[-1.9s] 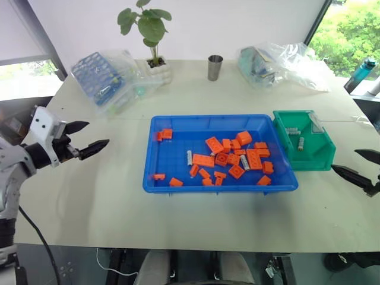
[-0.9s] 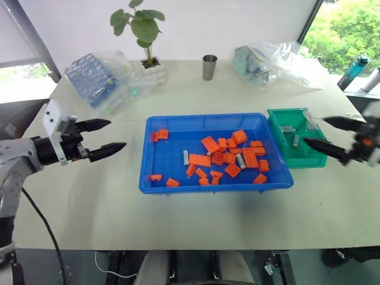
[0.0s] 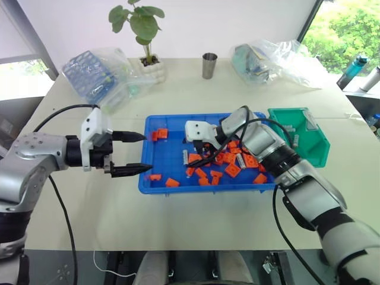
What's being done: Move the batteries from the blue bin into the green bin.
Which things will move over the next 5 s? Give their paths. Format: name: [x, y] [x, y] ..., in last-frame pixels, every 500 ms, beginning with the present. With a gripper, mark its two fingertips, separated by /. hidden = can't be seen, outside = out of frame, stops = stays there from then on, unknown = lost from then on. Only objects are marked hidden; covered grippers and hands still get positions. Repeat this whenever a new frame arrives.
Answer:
grey battery: [185, 157] [185, 157] [199, 139] [302, 122] [294, 153] hidden hidden hidden [294, 153] hidden hidden
left gripper: [153, 167]/[147, 138] [154, 164]/[146, 135] [157, 163]/[150, 135] [167, 162]/[160, 134] [171, 156]/[164, 129] [172, 157]/[164, 130] [173, 157]/[166, 130] stops
right gripper: [185, 166]/[182, 142] [186, 169]/[183, 145] [196, 149]/[200, 130] [292, 126]/[308, 118] [299, 127]/[325, 112] [218, 145]/[233, 127] [199, 151]/[208, 135] [202, 148]/[205, 138] [176, 154]/[174, 145] [203, 149]/[213, 134] [205, 149]/[215, 132]

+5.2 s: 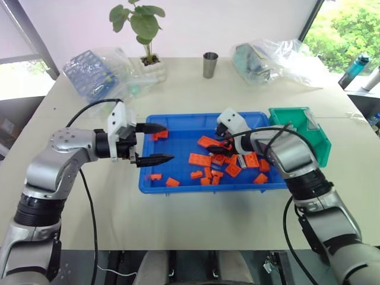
grey battery: [213, 152] [213, 152] [213, 151] [214, 149] [217, 142] [222, 133] [238, 127] [304, 128] [299, 142] hidden hidden
long orange toy brick: [208, 142] [208, 141] [193, 147] [173, 154] stops
left gripper: [175, 156]/[167, 129] [174, 157]/[166, 129] [174, 156]/[166, 128] [175, 155]/[166, 127] [175, 154]/[167, 126] [175, 154]/[168, 126] [176, 153]/[169, 126] [181, 153]/[175, 125] [182, 153]/[176, 125] [183, 158]/[176, 129] [182, 162]/[175, 132]
right gripper: [206, 148]/[216, 132] [205, 145]/[211, 136] [206, 150]/[213, 139] [207, 156]/[217, 142] [211, 150]/[222, 136] [215, 141]/[227, 128] [230, 134]/[244, 121] [296, 133]/[312, 122] [270, 123]/[293, 103] [257, 154]/[260, 130] [252, 169]/[247, 144]

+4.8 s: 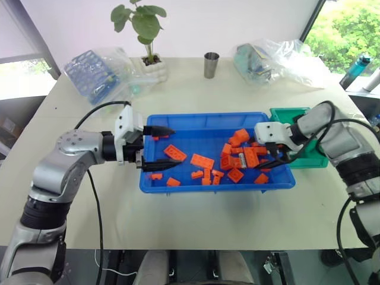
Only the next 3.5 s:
grey battery: [242, 160] [242, 160] [242, 160] [242, 160] [242, 160] [251, 156] [272, 147] [293, 137]
left gripper: [183, 162]/[176, 132] [180, 162]/[174, 133] [179, 164]/[172, 134] [179, 164]/[172, 133] [181, 161]/[175, 130] [181, 159]/[174, 128] [175, 158]/[168, 128] [170, 157]/[161, 128]
right gripper: [254, 167]/[249, 143] [248, 172]/[243, 146] [243, 170]/[241, 148] [246, 170]/[243, 147] [246, 172]/[243, 147] [253, 166]/[253, 141] [273, 149]/[283, 125] [294, 131]/[312, 109]

